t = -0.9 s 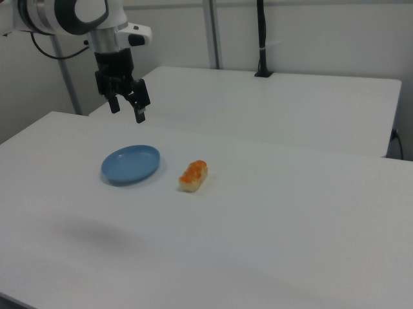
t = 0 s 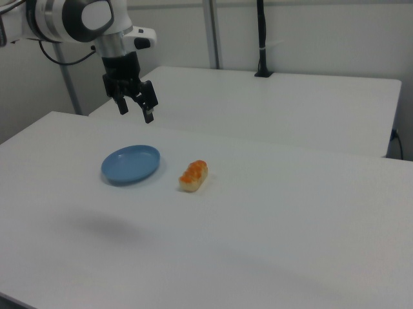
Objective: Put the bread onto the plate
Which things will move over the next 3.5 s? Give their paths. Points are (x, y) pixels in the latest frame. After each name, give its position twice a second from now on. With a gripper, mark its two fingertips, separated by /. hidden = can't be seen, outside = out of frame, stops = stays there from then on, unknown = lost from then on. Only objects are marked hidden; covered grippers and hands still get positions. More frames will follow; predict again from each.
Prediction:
golden bread roll: (194, 176) (194, 176) (194, 176) (193, 172) (187, 160) (166, 162) (144, 164) (133, 165)
gripper: (150, 120)/(127, 113) (188, 143)/(166, 136) (205, 172)/(184, 168) (200, 176)/(189, 174) (190, 153)/(180, 151) (132, 149)/(123, 147) (140, 160)/(126, 156) (143, 144)/(124, 139)

